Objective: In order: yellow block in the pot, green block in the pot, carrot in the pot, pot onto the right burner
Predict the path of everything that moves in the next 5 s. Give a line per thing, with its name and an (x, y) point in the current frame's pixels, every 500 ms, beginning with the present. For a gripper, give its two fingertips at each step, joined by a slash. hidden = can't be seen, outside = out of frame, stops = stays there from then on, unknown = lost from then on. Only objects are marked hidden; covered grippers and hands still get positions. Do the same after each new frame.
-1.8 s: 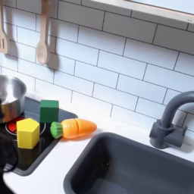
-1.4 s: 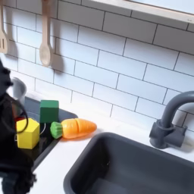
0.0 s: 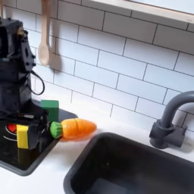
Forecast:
yellow pentagonal block: (28, 133) (28, 133) (27, 133) (26, 133) (25, 123) (14, 93) (4, 68) hidden hidden hidden hidden
gripper: (4, 136)/(32, 140) (6, 133)/(33, 137) (9, 135)/(34, 139) (9, 138)/(34, 142) (15, 135)/(34, 138) (7, 92)/(28, 94) outside/(6, 72) outside outside outside outside

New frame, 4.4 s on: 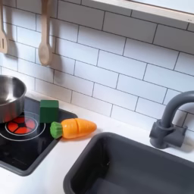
gripper: outside outside outside outside outside/(10, 73) (10, 78)/(35, 81) (28, 89)/(54, 92) (31, 96)/(56, 95) (25, 96)/(50, 96) (27, 99)/(51, 99) (29, 101)/(53, 100)

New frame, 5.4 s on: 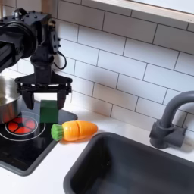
green cube block: (49, 111) (49, 111) (49, 111) (49, 111) (50, 110) (42, 85) (17, 77) (2, 78) hidden hidden hidden
gripper: (35, 103)/(58, 103) (37, 106)/(60, 105) (38, 109)/(60, 109) (39, 112)/(60, 112) (42, 110)/(59, 109) (32, 85)/(50, 83) (8, 76)/(27, 73) outside/(5, 79) outside outside outside

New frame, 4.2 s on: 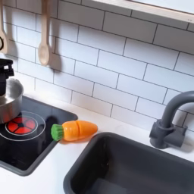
gripper: outside outside outside/(2, 91) outside/(10, 87) (4, 91)/(30, 90) (25, 107)/(52, 103) (32, 122)/(54, 109) (44, 124)/(64, 111) (47, 124)/(66, 111) (61, 130)/(76, 114) (68, 135)/(79, 116)

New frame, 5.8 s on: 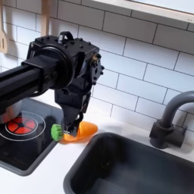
orange toy carrot: (74, 131) (74, 131) (74, 131) (74, 131) (70, 135) (68, 131) (47, 107) (30, 89) (24, 92) (17, 91) (8, 79)
gripper: (71, 129)/(78, 109) (73, 130)/(79, 110) (72, 132)/(77, 113) (69, 138)/(73, 118) (63, 145)/(67, 125) (63, 143)/(66, 128) (48, 118)/(52, 103) (20, 94)/(32, 84) (8, 90)/(25, 86) (5, 88)/(23, 83) outside/(6, 71)

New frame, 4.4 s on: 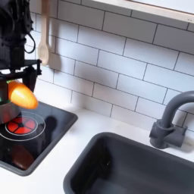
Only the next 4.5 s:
orange toy carrot: (19, 93) (10, 81) (7, 75) (6, 80) (3, 86) hidden hidden hidden hidden hidden
gripper: (7, 92)/(24, 87) outside/(10, 72) outside/(1, 67) outside outside outside outside/(10, 75) (1, 83)/(22, 71) (1, 94)/(24, 85) outside/(21, 89)

